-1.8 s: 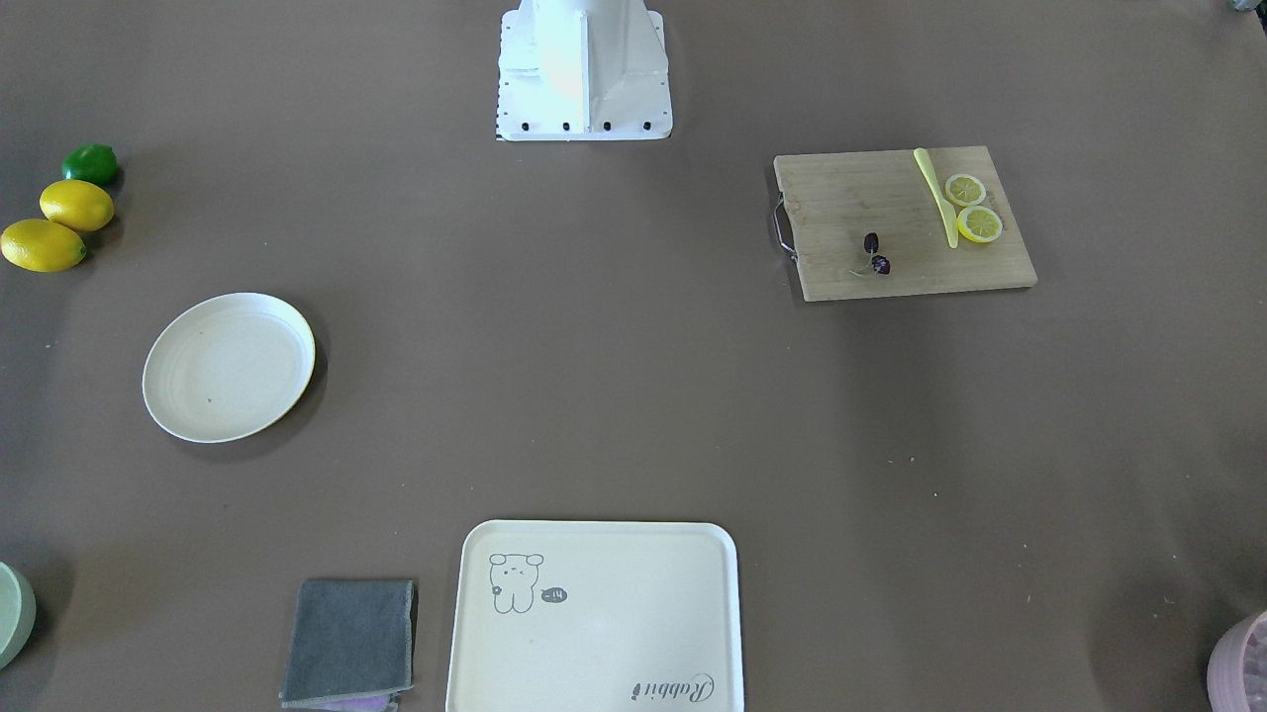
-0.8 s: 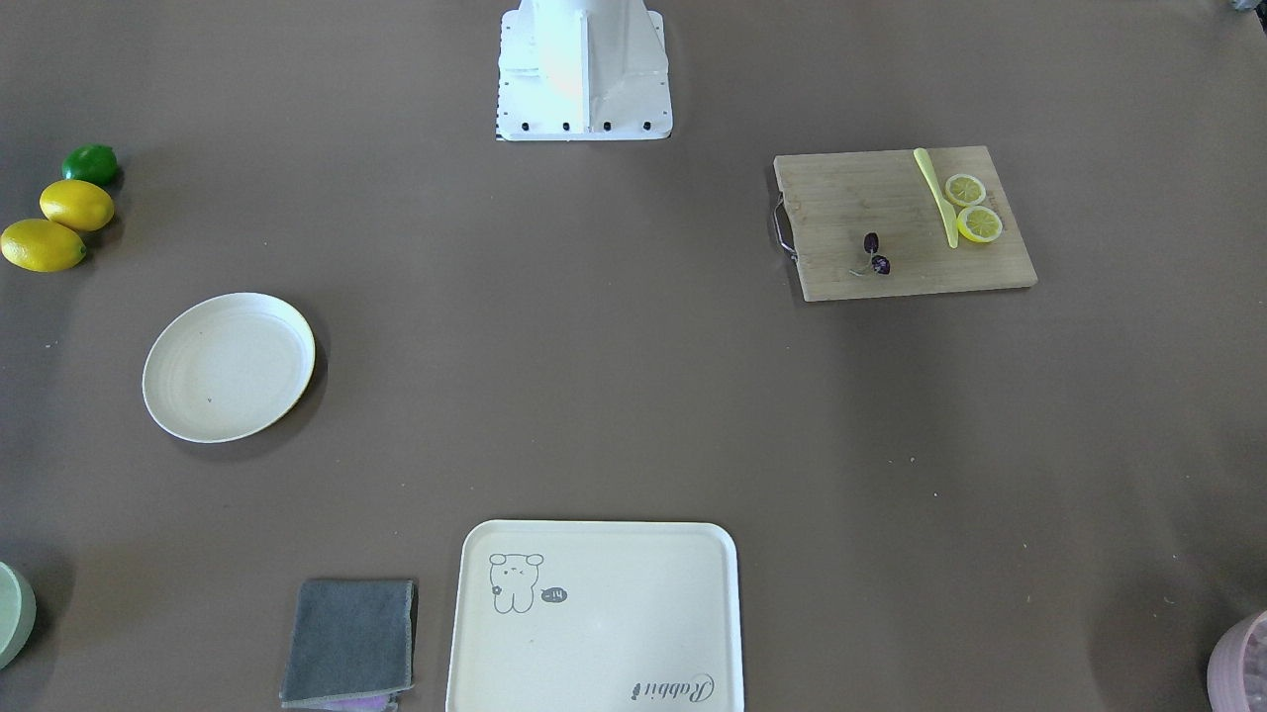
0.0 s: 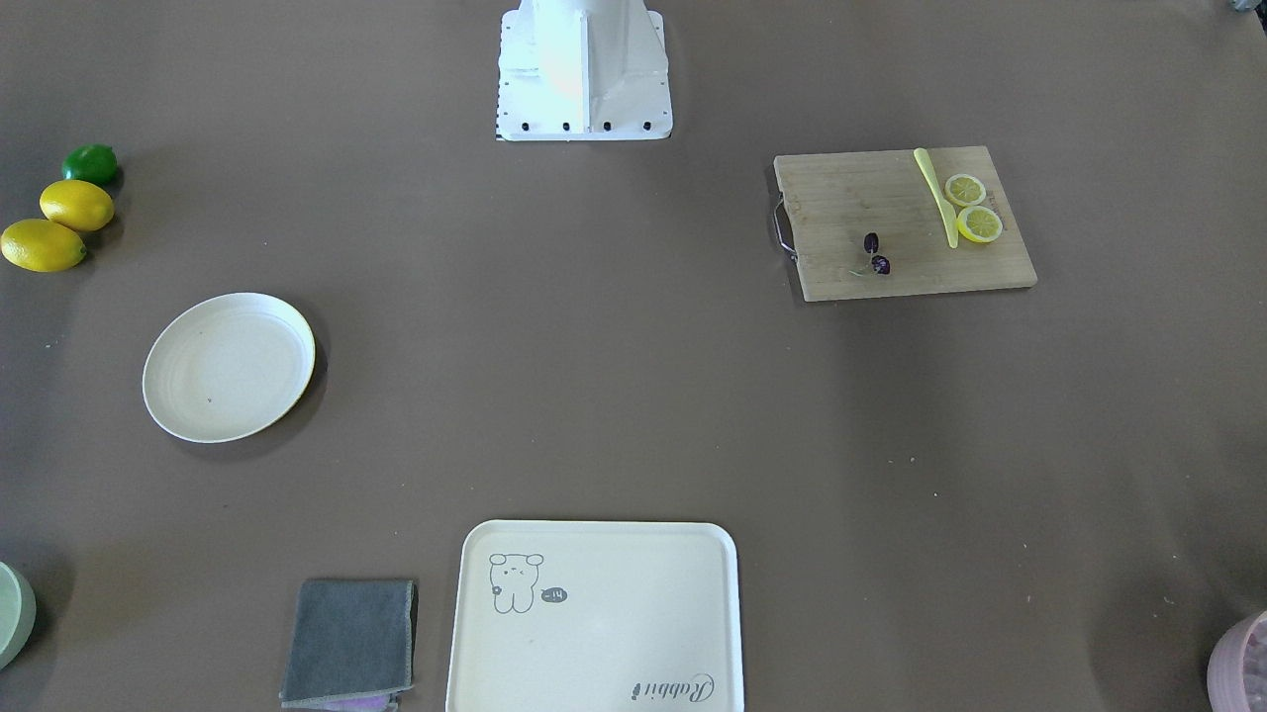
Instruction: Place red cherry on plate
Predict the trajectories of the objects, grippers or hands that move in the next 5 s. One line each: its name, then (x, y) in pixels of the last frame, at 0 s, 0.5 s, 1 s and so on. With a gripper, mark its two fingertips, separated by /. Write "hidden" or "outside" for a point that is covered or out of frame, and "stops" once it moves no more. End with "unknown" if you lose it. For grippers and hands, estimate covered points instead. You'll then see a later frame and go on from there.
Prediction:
round white plate: (228, 368) (228, 368) (228, 368) (228, 368) (228, 368) (228, 368) (228, 368) (228, 368) (228, 368) (228, 368) (259, 370)
robot's right gripper: outside outside outside outside outside outside outside (96, 362)/(16, 398) (171, 370)/(99, 404) (178, 380)/(113, 408) (162, 398)/(152, 402)

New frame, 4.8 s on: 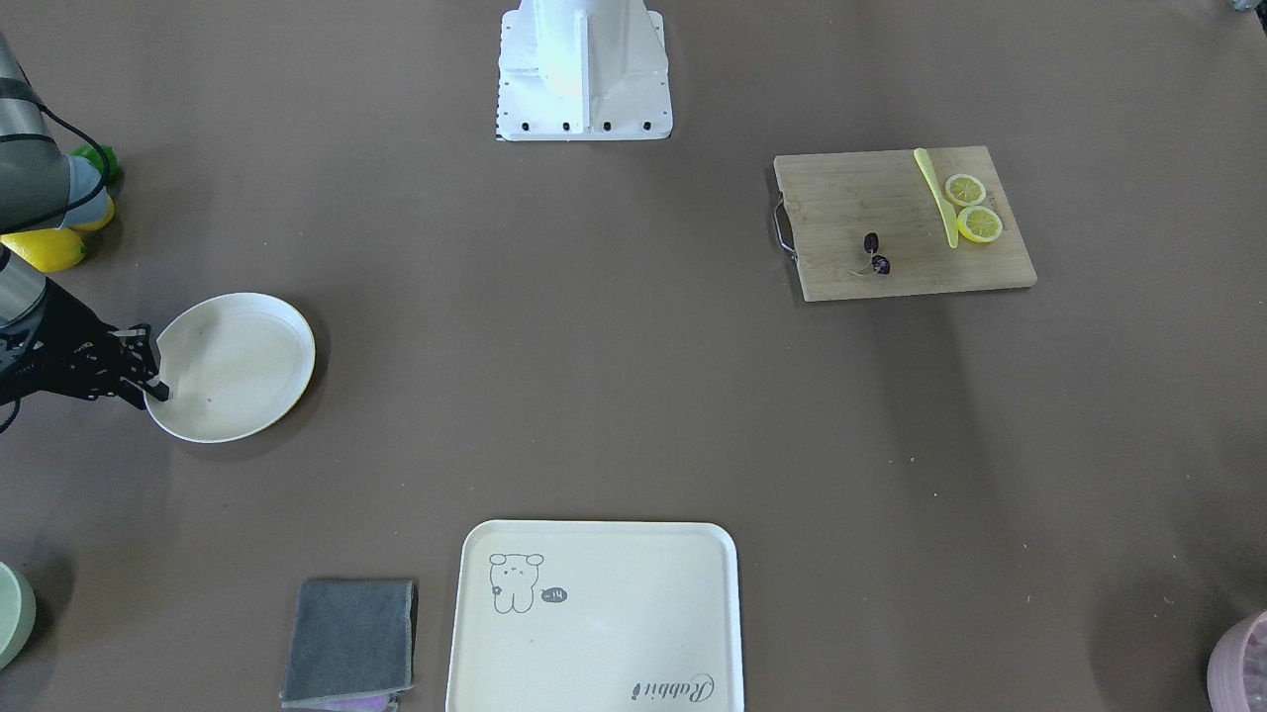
round white plate: (228, 368) (313, 374) (399, 380) (485, 386) (535, 366) (584, 345) (590, 344) (583, 348) stops
robot's left gripper: outside outside outside outside outside outside outside outside (1172, 334)/(1102, 323) (1011, 299)/(947, 299) (927, 258)/(866, 265)
robot's right gripper: (167, 395)/(145, 404) (157, 399)/(151, 401) (175, 408)/(172, 409) (401, 407)/(398, 408) (544, 367)/(541, 368) (531, 356)/(528, 356) (508, 354)/(502, 356) (521, 345)/(464, 357) (461, 343)/(390, 353) (376, 374)/(301, 386) (360, 384)/(284, 395)

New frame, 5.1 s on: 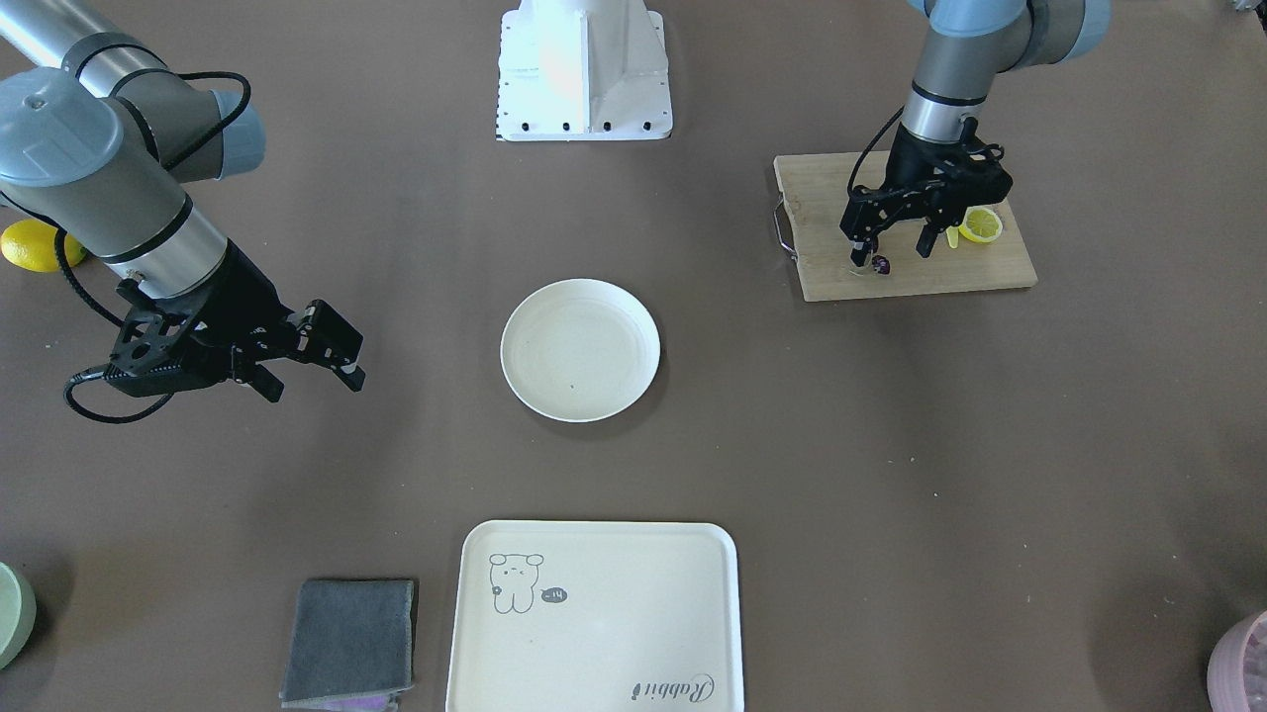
dark red cherry pair: (875, 255) (875, 255) (875, 255) (875, 255) (875, 255) (844, 273) (791, 302) (738, 329) (687, 339) (636, 348) (590, 356)
robot's left gripper: (919, 256)/(858, 264) (906, 257)/(847, 265) (907, 263)/(853, 271) (898, 269)/(863, 275) (883, 273)/(875, 274) (899, 270)/(893, 271) (866, 308)/(860, 308) (739, 344)/(733, 345) (617, 339)/(610, 340) (590, 358)/(584, 359) (640, 347)/(589, 353)

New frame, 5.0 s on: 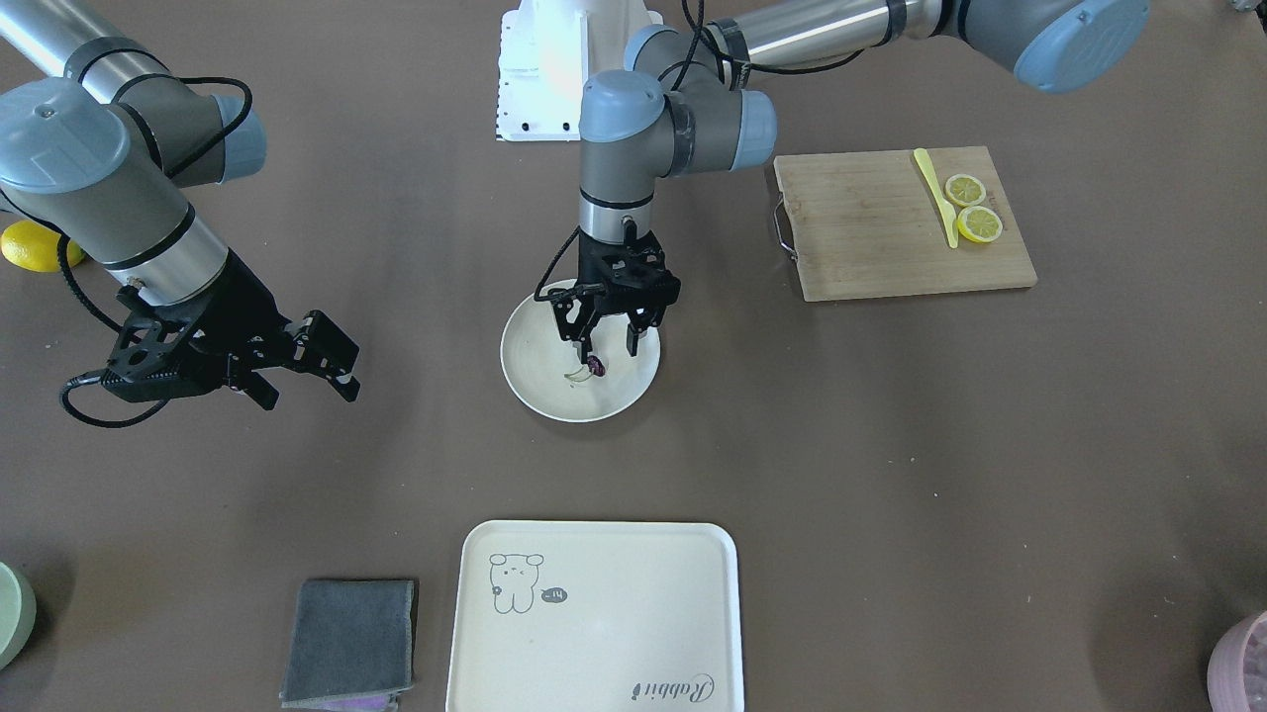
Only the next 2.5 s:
robot's left gripper: (633, 350)/(589, 356) (780, 376)/(702, 380) (1124, 434)/(1021, 430) outside/(1232, 409) outside outside
robot's right gripper: (352, 395)/(277, 403) (281, 409)/(201, 414) (43, 417)/outside outside outside outside

